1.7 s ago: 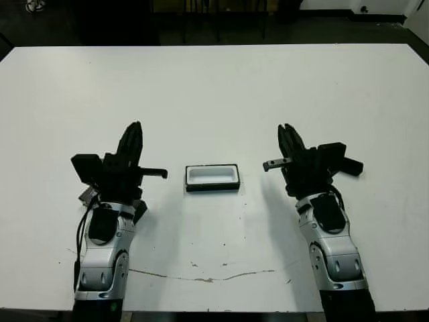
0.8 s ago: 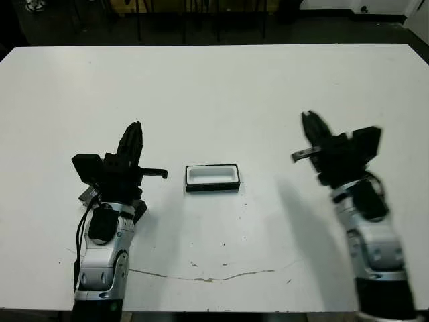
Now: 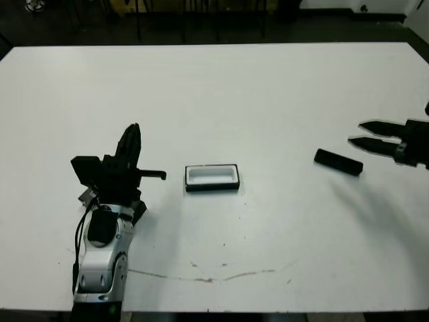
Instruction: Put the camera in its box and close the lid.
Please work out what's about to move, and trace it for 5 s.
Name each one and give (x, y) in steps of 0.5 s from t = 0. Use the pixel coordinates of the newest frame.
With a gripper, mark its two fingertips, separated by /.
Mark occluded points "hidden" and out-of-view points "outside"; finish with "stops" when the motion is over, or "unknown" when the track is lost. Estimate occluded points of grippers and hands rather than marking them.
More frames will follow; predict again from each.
small black camera: (339, 162) (339, 162) (339, 162) (339, 162) (339, 162) (339, 162) (339, 160) (332, 139) (326, 119) (289, 131) (252, 144)
left gripper: (133, 124)/(137, 123) (134, 125)/(138, 124) (134, 126)/(139, 125) (135, 126)/(139, 125) (135, 126)/(139, 125) (134, 126)/(139, 125) (134, 126)/(139, 125) (134, 126)/(139, 125) (134, 125)/(139, 125) (129, 125)/(134, 124) (124, 125)/(129, 123)
right gripper: (347, 140)/(358, 125) (344, 157)/(357, 135) (340, 167)/(354, 141) (334, 168)/(350, 144) (334, 172)/(352, 151) (329, 171)/(350, 154) (334, 166)/(344, 156) (329, 148)/(339, 138) (324, 130)/(333, 119) (289, 141)/(295, 129) (253, 152)/(257, 140)

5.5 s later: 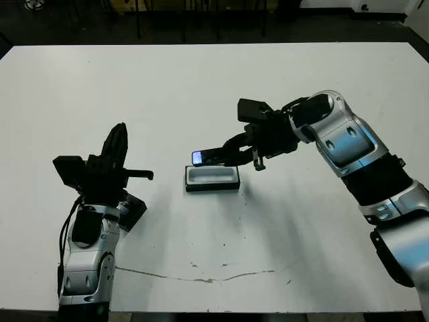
small black camera: (216, 156) (215, 164) (216, 169) (213, 172) stops
left gripper: (119, 124)/(124, 123) (121, 125)/(126, 123) (122, 125)/(126, 124) (122, 125)/(127, 124) (123, 126)/(127, 125) (122, 127)/(127, 125) (122, 127)/(127, 126) (97, 120)/(103, 121) (71, 122)/(78, 124) (69, 164)/(74, 167) (67, 207)/(71, 210)
right gripper: (218, 162)/(219, 150) (218, 170)/(219, 158) (221, 177)/(221, 161) (219, 180)/(219, 163) (219, 166)/(224, 141) (223, 141)/(236, 103) (227, 116)/(248, 65) (239, 119)/(256, 88) (252, 127)/(263, 117) (258, 124)/(266, 116) (264, 121)/(270, 115)

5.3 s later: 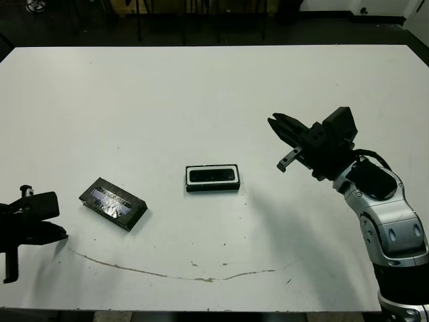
black box lid: (113, 205) (114, 203) (123, 199) (130, 197) (136, 195) (138, 195) stops
left gripper: (66, 232)/(68, 236) (82, 208)/(86, 210) (99, 196)/(102, 199) (107, 184)/(111, 187) (113, 171)/(117, 174) (129, 163)/(133, 166) (144, 157)/(148, 161) (142, 140)/(146, 144) (121, 133)/(125, 136) (104, 158)/(108, 162) (116, 174)/(120, 178)

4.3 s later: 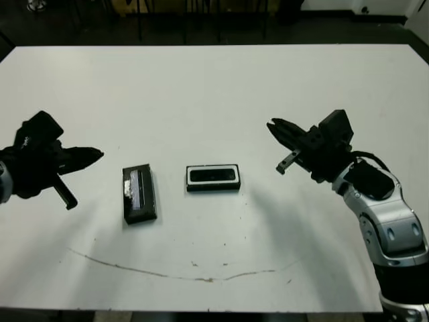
black box lid: (139, 195) (139, 195) (141, 194) (144, 194) (153, 197) stops
left gripper: (100, 150)/(104, 154) (111, 169)/(115, 173) (123, 182)/(127, 187) (130, 177)/(133, 181) (147, 172)/(150, 176) (137, 160)/(141, 164) (108, 120)/(113, 121) (113, 166)/(120, 164) (119, 174)/(135, 174) (124, 181)/(149, 184) (129, 188)/(164, 193)
right gripper: (266, 123)/(271, 119) (266, 124)/(271, 119) (266, 124)/(271, 119) (266, 124)/(271, 119) (266, 125)/(271, 120) (266, 125)/(271, 121) (266, 125)/(271, 121) (267, 125)/(271, 121) (265, 127)/(270, 123) (263, 129)/(268, 124) (261, 131)/(266, 126)

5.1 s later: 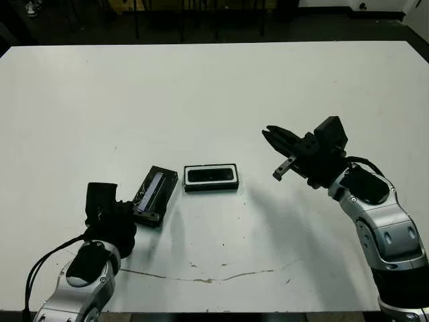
black box lid: (153, 197) (151, 197) (151, 197) (149, 195) (145, 192) (137, 180) (131, 111) (168, 138) (188, 153) (195, 160) (201, 166)
left gripper: (130, 191)/(165, 195) (132, 193)/(166, 199) (133, 197)/(164, 205) (133, 192)/(164, 201) (133, 187)/(160, 202) (125, 174)/(148, 193) (121, 105)/(143, 128) (158, 128)/(172, 153) (180, 142)/(189, 167) (187, 148)/(195, 174) (192, 154)/(199, 181)
right gripper: (261, 131)/(266, 126) (261, 131)/(266, 127) (261, 131)/(266, 127) (262, 131)/(267, 127) (262, 131)/(267, 127) (262, 131)/(267, 127) (264, 134)/(269, 130) (269, 133)/(274, 129) (272, 132)/(277, 128) stops

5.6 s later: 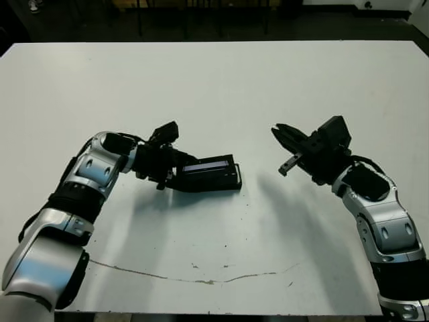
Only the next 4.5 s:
black box lid: (207, 173) (212, 174) (217, 175) (218, 176) (214, 177) stops
left gripper: (198, 160)/(204, 189) (204, 161)/(209, 190) (209, 161)/(214, 191) (211, 162)/(212, 195) (206, 163)/(205, 201) (204, 157)/(206, 191) (204, 147)/(212, 168) (203, 136)/(217, 146) (212, 159)/(219, 164) (199, 158)/(204, 160)

